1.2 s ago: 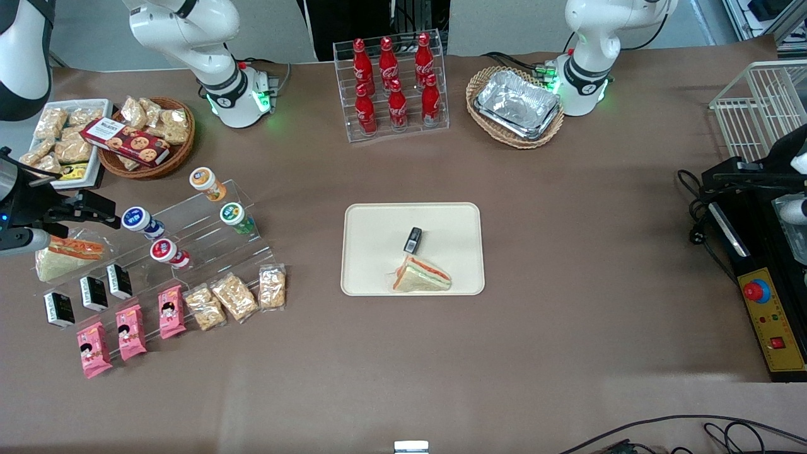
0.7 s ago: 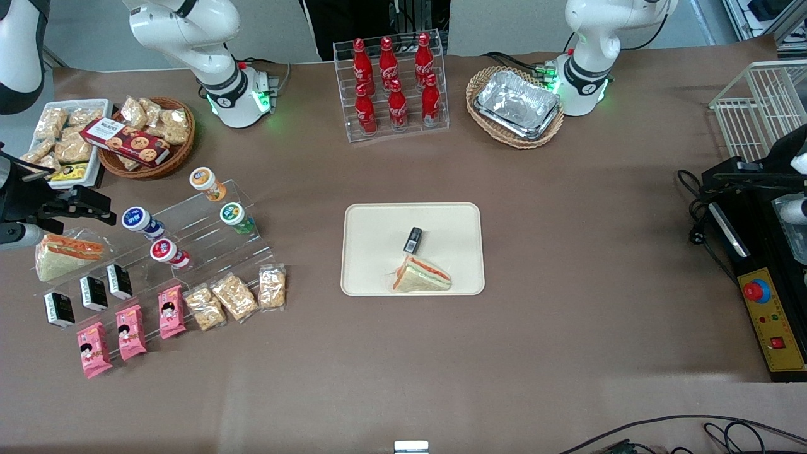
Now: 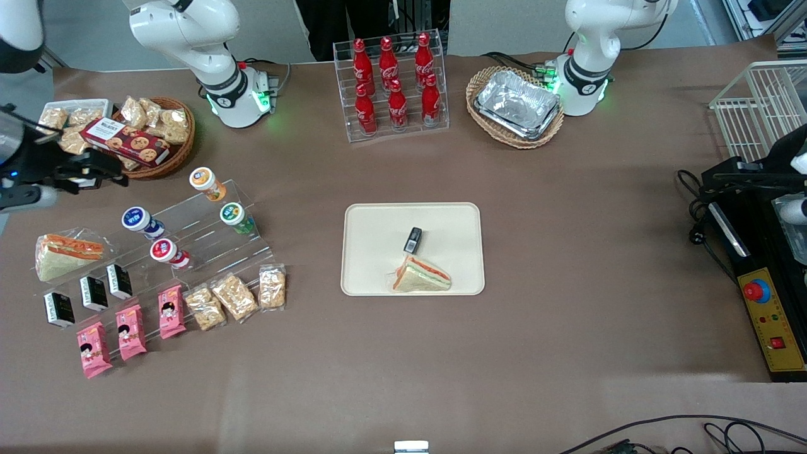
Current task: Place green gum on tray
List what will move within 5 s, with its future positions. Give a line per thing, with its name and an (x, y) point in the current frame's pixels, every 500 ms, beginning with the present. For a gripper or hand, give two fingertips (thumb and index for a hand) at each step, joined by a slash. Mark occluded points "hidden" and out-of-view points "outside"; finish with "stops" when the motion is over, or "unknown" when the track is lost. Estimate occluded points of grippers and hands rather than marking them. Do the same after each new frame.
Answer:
green gum bottle with white lid: (237, 218) (237, 218) (237, 218) (237, 218) (237, 218) (237, 218) (237, 218) (223, 219) (199, 216) (209, 204) (269, 200)
gripper: (81, 190)/(126, 182) (128, 185)/(172, 178) (158, 196)/(197, 190) (174, 206)/(212, 200) (206, 219)/(241, 212) (214, 219)/(246, 213) (222, 219)/(243, 215) (207, 221)/(229, 216) (173, 212)/(199, 204) (178, 201)/(204, 193) (248, 192)/(275, 187)

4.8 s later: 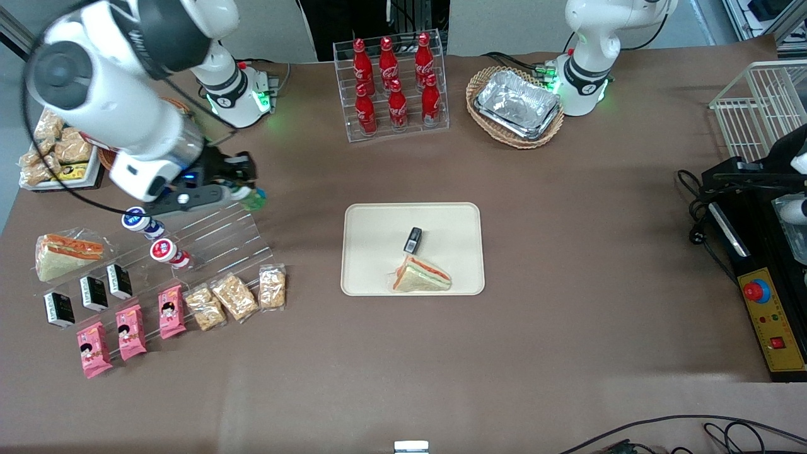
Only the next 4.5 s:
green gum bottle with white lid: (250, 197) (305, 207) (340, 214) (357, 223) (362, 228) stops
bystander's hand: outside outside outside outside outside (319, 9)/(316, 14) (305, 5)/(301, 10) (269, 7)/(264, 12) (273, 14)/(266, 20) (276, 19)/(270, 26)
gripper: (227, 190)/(253, 184) (285, 199)/(310, 195) (325, 204)/(348, 202) (346, 218)/(367, 217) (351, 227)/(371, 226) (345, 228)/(376, 227) (314, 232)/(349, 232) (249, 228)/(287, 225) (173, 226)/(213, 220) (131, 225)/(173, 219)

